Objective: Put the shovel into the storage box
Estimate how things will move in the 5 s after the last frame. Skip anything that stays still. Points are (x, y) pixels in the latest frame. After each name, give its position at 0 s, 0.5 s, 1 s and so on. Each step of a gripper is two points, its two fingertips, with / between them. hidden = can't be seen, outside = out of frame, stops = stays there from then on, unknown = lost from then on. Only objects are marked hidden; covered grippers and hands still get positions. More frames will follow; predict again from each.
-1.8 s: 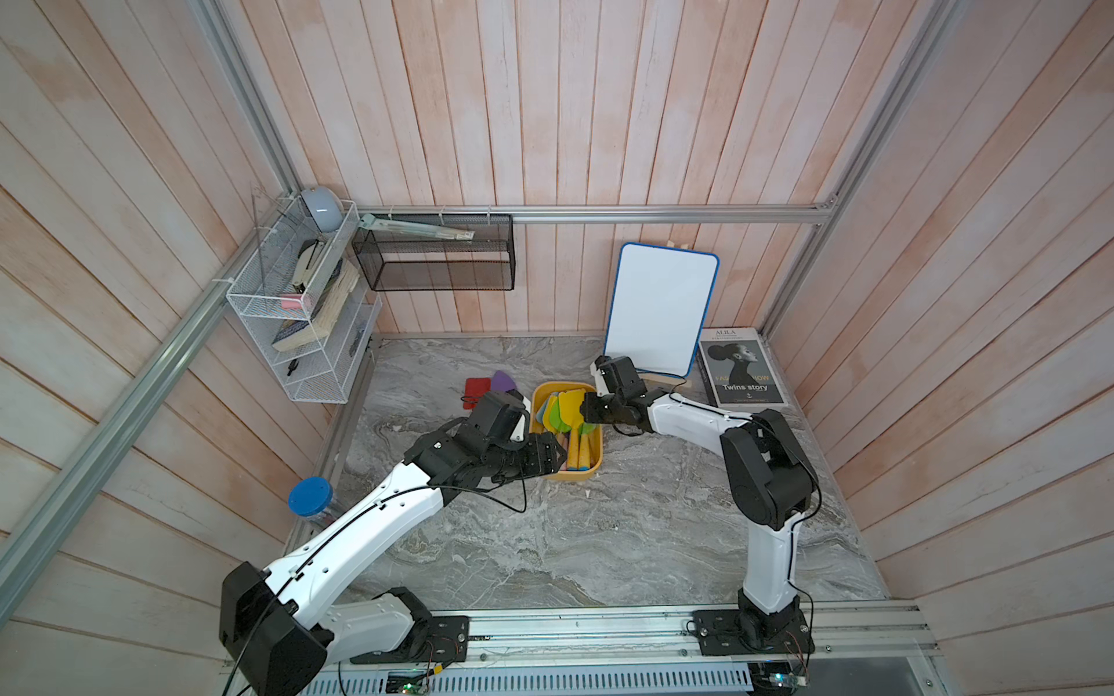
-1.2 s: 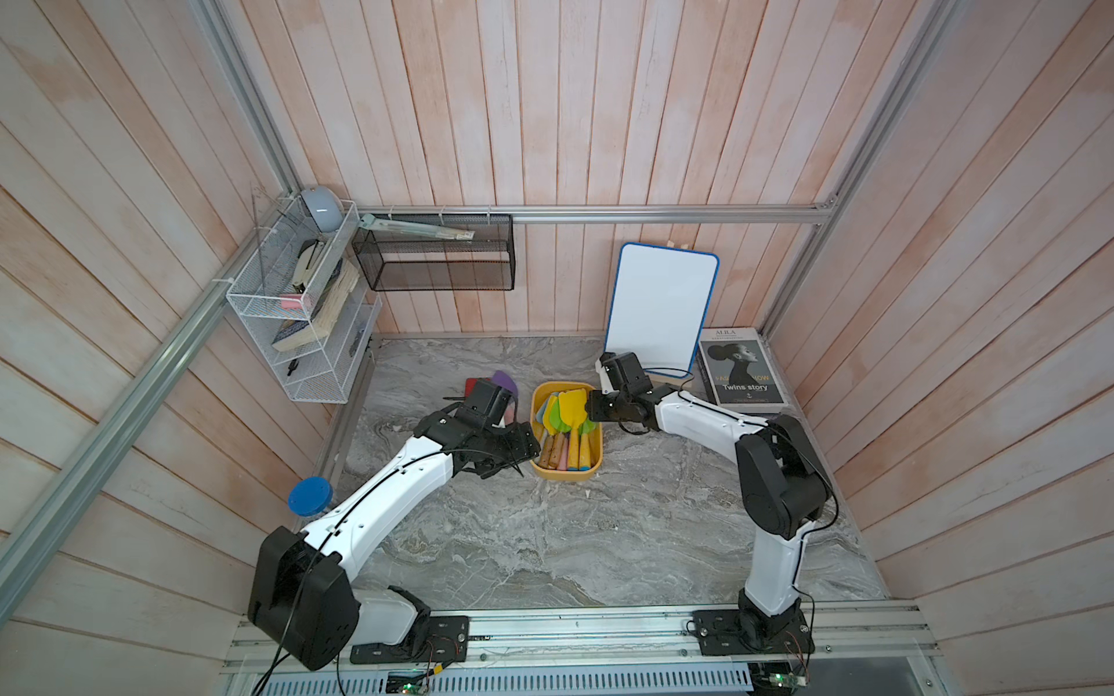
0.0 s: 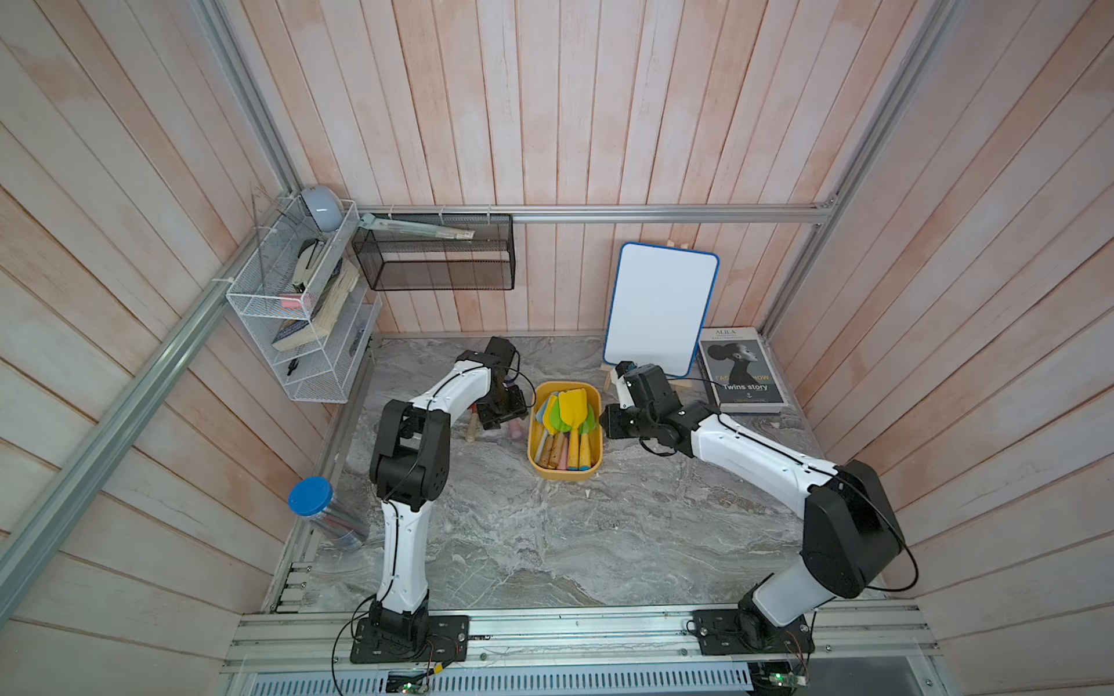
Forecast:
purple shovel with pink handle: (507, 405) (507, 405) (508, 402) (522, 391) (548, 409) (558, 413) (563, 415) stops
robot's left gripper: (500, 426)/(523, 418) (506, 431)/(517, 427) (504, 432)/(514, 428) (518, 418)/(528, 414) (549, 447)/(559, 444) (556, 444)/(566, 441) (561, 452)/(571, 449) (561, 454)/(577, 449) (556, 452)/(579, 445) (547, 445)/(570, 439) (542, 446)/(566, 440)
robot's right gripper: (599, 421)/(608, 420) (599, 424)/(608, 424) (598, 426)/(606, 426) (586, 418)/(593, 419) (569, 400)/(579, 401) stops

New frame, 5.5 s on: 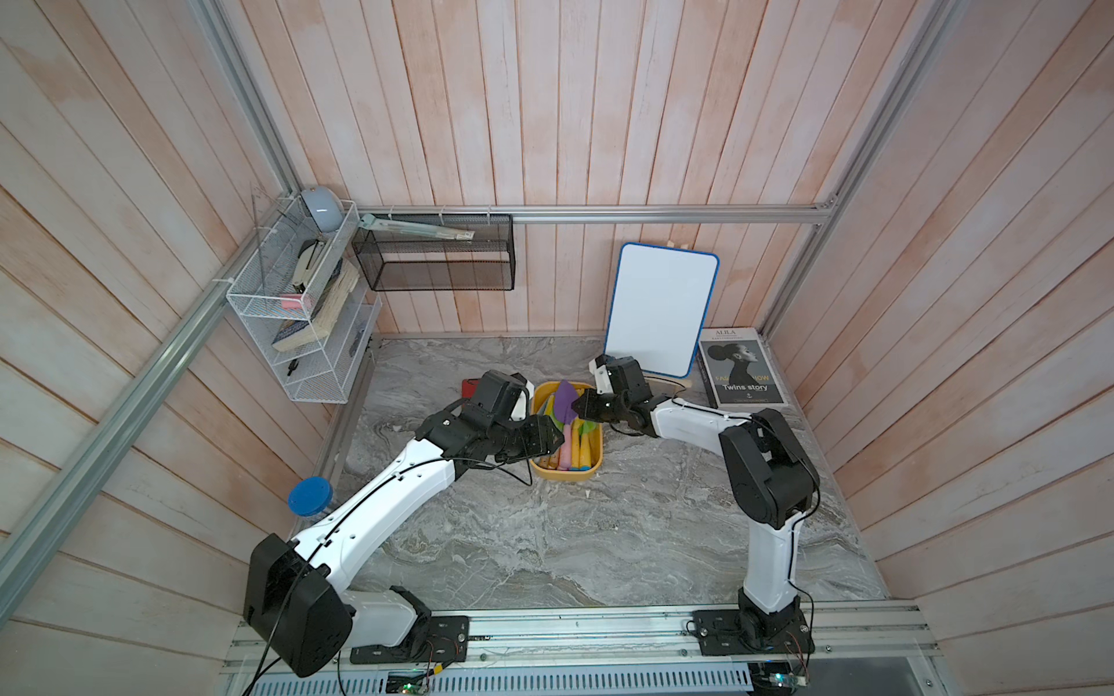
red shovel with wooden handle: (475, 409) (475, 409) (475, 409) hidden (475, 409) (475, 409) (475, 409) (475, 407) (483, 396) (524, 404) (535, 410)
robot's left gripper: (539, 445)/(563, 440) (537, 447)/(561, 442) (529, 450)/(554, 445) (500, 451)/(525, 442) (468, 441)/(495, 430) (460, 438)/(486, 430) (463, 437)/(482, 433) (471, 435)/(479, 433) (480, 425)/(488, 422) (519, 439)/(528, 437) (535, 448)/(544, 446)
robot's right gripper: (571, 406)/(573, 406) (572, 407)/(574, 408) (572, 408)/(579, 410) (579, 407)/(589, 408) (583, 400)/(596, 401) (587, 405)/(600, 406) (589, 410)/(601, 411) (591, 410)/(602, 410) (584, 411)/(595, 412) (563, 404)/(572, 405) (556, 398)/(565, 400)

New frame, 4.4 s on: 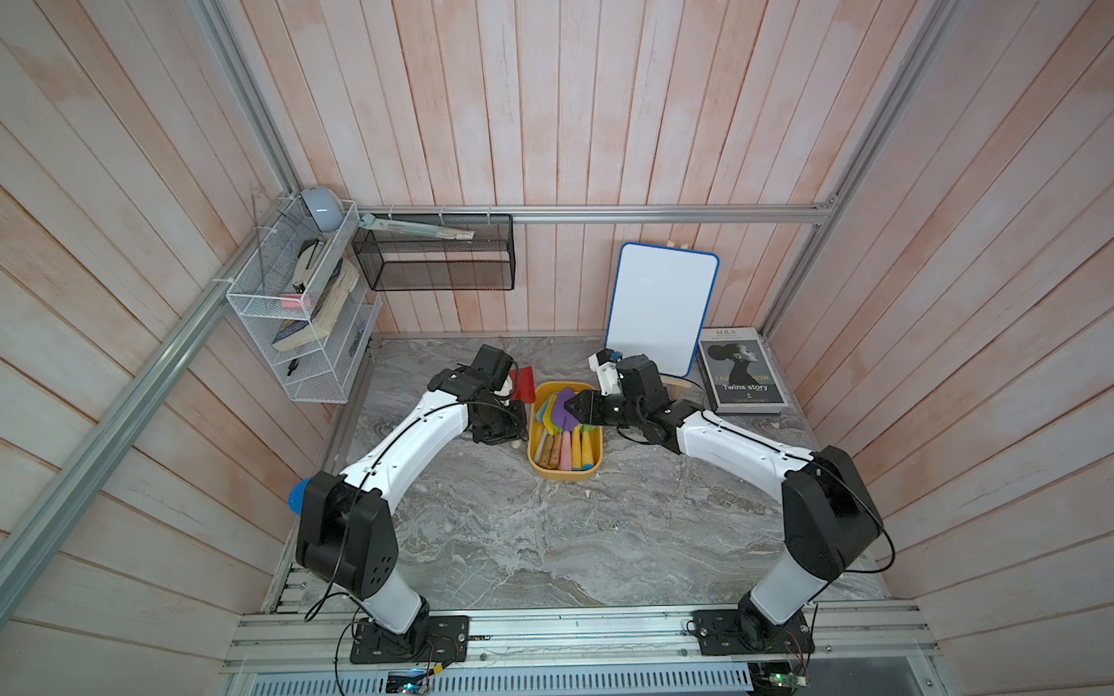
red shovel with wooden handle: (522, 404) (533, 409) (545, 414) (549, 417) stops
robot's left gripper: (514, 436)/(524, 434) (533, 447)/(542, 446) (538, 448)/(547, 446) (541, 450)/(550, 448) (544, 452)/(553, 450) (540, 447)/(565, 442) (534, 435)/(560, 431) (529, 428)/(555, 424) stops

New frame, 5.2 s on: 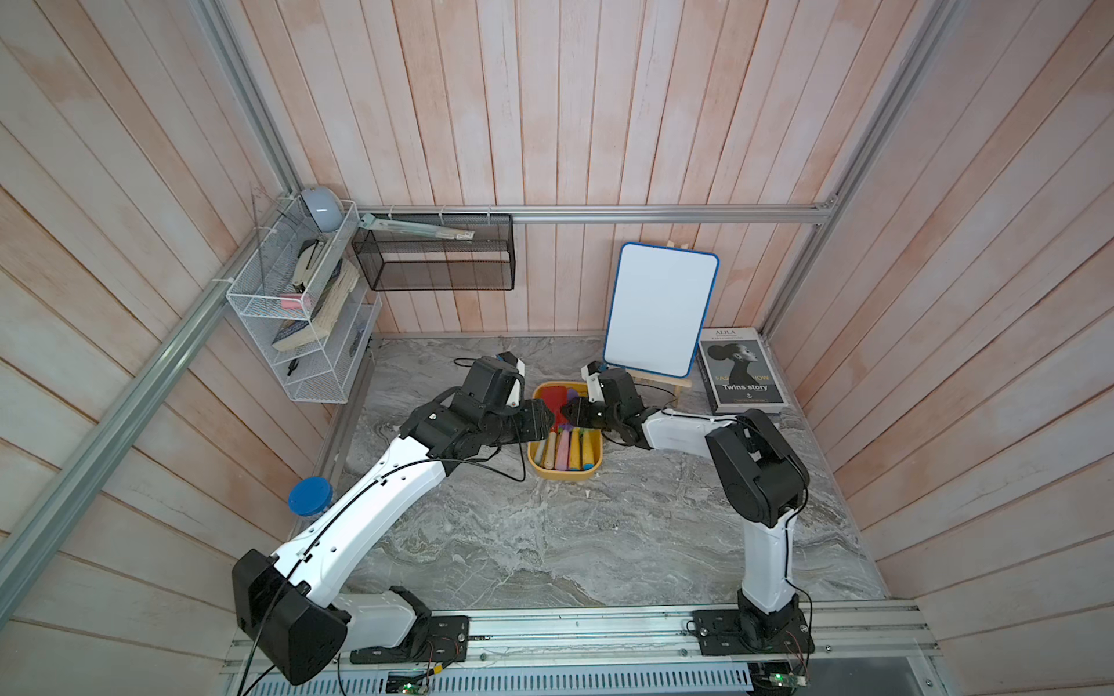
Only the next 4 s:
robot's left gripper: (527, 422)/(553, 419) (523, 421)/(549, 417) (487, 406)/(518, 399) (393, 401)/(440, 381) (376, 439)/(424, 422) (398, 442)/(442, 434) (396, 423)/(440, 416) stops
robot's right gripper: (560, 410)/(569, 411) (564, 401)/(580, 403) (585, 394)/(620, 396) (701, 409)/(743, 419) (722, 422)/(765, 435) (726, 431)/(768, 443) (721, 427)/(763, 436) (713, 415)/(756, 420) (714, 415)/(757, 421)

